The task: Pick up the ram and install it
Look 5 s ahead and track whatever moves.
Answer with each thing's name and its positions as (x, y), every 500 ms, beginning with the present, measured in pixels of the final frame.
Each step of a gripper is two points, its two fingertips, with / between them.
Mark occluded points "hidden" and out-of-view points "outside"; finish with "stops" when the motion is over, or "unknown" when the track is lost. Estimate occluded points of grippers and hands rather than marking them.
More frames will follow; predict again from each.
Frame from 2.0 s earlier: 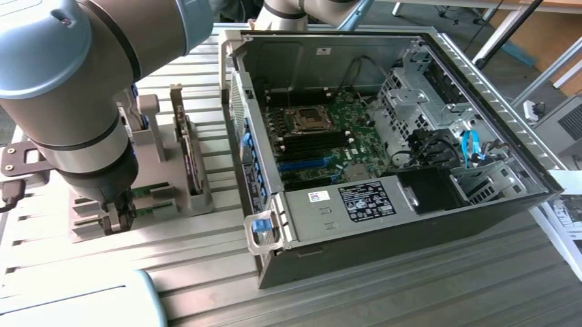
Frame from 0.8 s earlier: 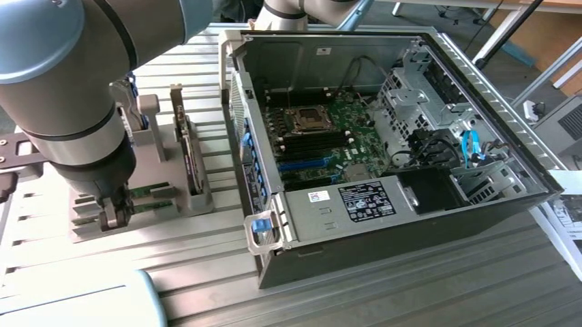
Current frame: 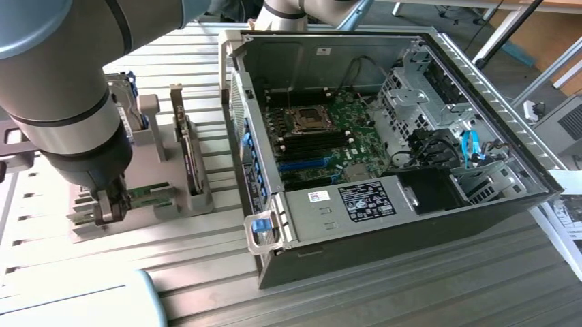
green RAM stick: (119, 208) (117, 204) (115, 200) (112, 196) (105, 188) (99, 180) (96, 175) (92, 171) (89, 166) (85, 161) (82, 156)
black two-finger gripper: (112, 214)/(114, 206) (109, 211)/(111, 202) (106, 207)/(108, 199) (102, 202)/(104, 194) (96, 192)/(98, 185) (90, 183)/(92, 176) (86, 177)/(87, 170) (82, 172)/(84, 165) (78, 166)/(80, 159) (73, 160)/(75, 153) (69, 155)/(71, 147)

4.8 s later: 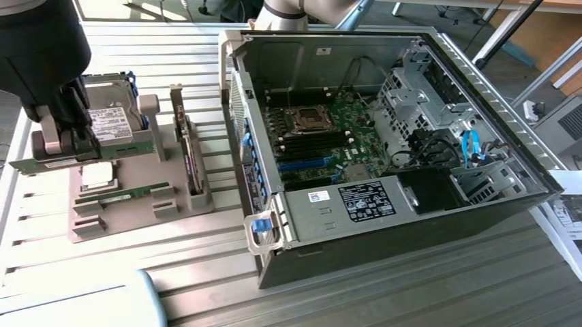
green RAM stick: (83, 157) (80, 154) (78, 151) (75, 148) (74, 146) (74, 146) (81, 145) (91, 144) (105, 143) (124, 141) (140, 139)
black two-finger gripper: (70, 156)/(72, 149) (67, 152)/(69, 145) (65, 149)/(67, 142) (62, 146)/(64, 139) (60, 144)/(63, 136) (60, 144)/(63, 136) (69, 143)/(72, 135) (80, 141)/(83, 134) (96, 140)/(98, 133) (118, 138)/(119, 131) (142, 136)/(142, 129)

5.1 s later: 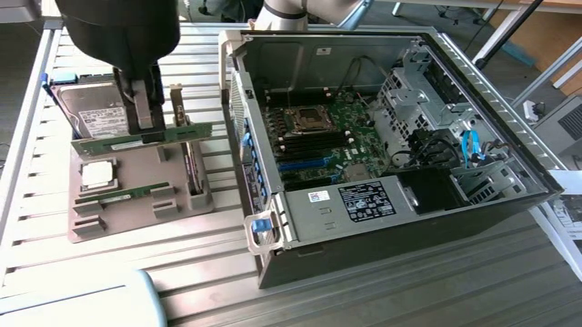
green RAM stick: (143, 139) (171, 136) (198, 134) (217, 133) (231, 131) (245, 130) (259, 128) (273, 127) (288, 126) (302, 125) (317, 123)
black two-finger gripper: (146, 135)/(146, 128) (179, 133)/(178, 126) (211, 131)/(209, 124) (231, 129)/(230, 123) (247, 128)/(246, 121) (262, 126)/(260, 120) (277, 125)/(275, 118) (292, 124)/(290, 117) (307, 122)/(304, 116) (322, 121)/(319, 115) (337, 120)/(334, 114)

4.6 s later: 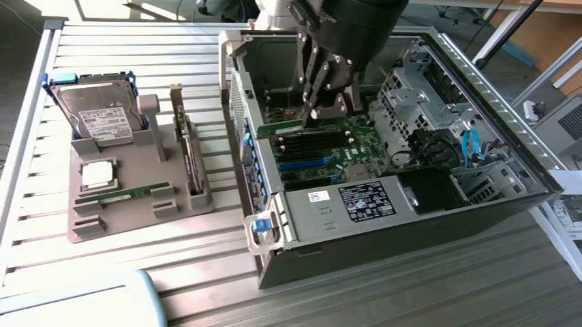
green RAM stick: (305, 124) (321, 123) (337, 122) (353, 120) (367, 119) (379, 117) (387, 113) (390, 110) (392, 106) stops
black two-finger gripper: (325, 121)/(322, 114) (340, 120)/(337, 113) (355, 119)/(352, 112) (370, 118)/(368, 111) (385, 116)/(382, 110) (399, 114)/(396, 108) (407, 111)/(404, 105) (410, 108)/(407, 102) (411, 104)/(408, 98) stops

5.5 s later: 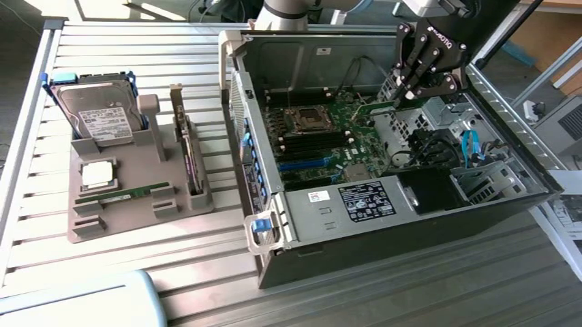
green RAM stick: (393, 104) (390, 107) (387, 109) (382, 112) (374, 116) (366, 120) (358, 125) (353, 128) (351, 129) (347, 130) (344, 132)
black two-finger gripper: (412, 103)/(409, 96) (409, 105)/(406, 98) (406, 107)/(403, 100) (400, 110)/(398, 103) (392, 114)/(389, 108) (384, 118)/(381, 112) (375, 122)/(372, 116) (370, 125)/(367, 119) (368, 126)/(366, 120) (364, 129)/(361, 122) (361, 130)/(359, 124)

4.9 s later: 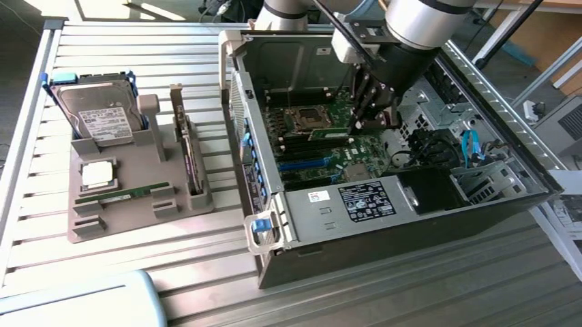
green RAM stick: (345, 132) (341, 133) (338, 133) (336, 133) (334, 132) (332, 130) (330, 129) (329, 130) (326, 131) stops
black two-finger gripper: (362, 130)/(359, 124) (359, 132)/(356, 125) (355, 131)/(353, 125) (353, 131)/(351, 124) (351, 130)/(349, 124) (349, 129)/(346, 122) (347, 127)/(345, 120) (346, 128)/(343, 121) (344, 129)/(341, 123) stops

